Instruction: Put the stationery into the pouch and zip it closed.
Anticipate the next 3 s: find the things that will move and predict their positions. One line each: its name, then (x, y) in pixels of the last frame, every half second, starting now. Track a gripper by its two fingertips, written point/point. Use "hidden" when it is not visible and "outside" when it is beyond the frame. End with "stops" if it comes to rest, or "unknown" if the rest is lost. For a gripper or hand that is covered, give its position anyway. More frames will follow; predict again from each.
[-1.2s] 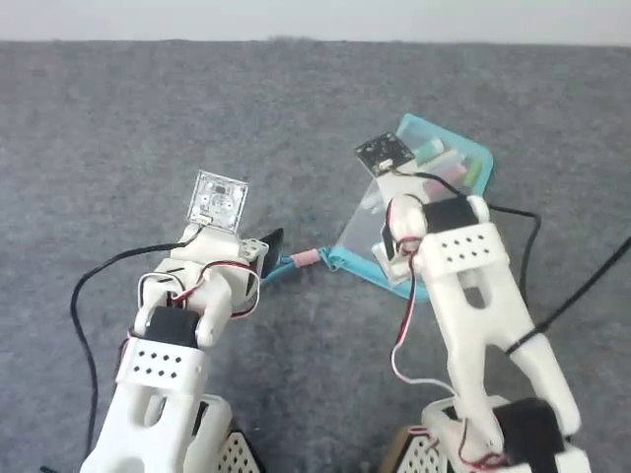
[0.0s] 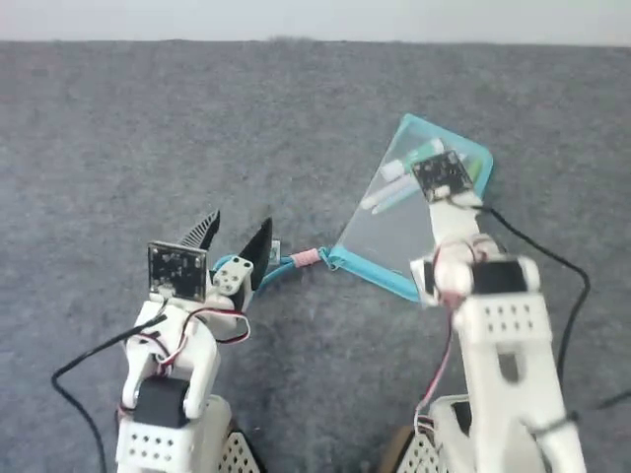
left gripper: (219, 209)/(270, 218) (219, 245)/(273, 252) (220, 277)/(275, 282) (221, 287)/(276, 294) stops
right gripper: (430, 244)/(442, 241) (445, 282)/(455, 279) (458, 313)/(468, 310) (466, 321)/(476, 318) (471, 316)/(481, 314) (457, 308)/(468, 306) (456, 308)/(467, 306)

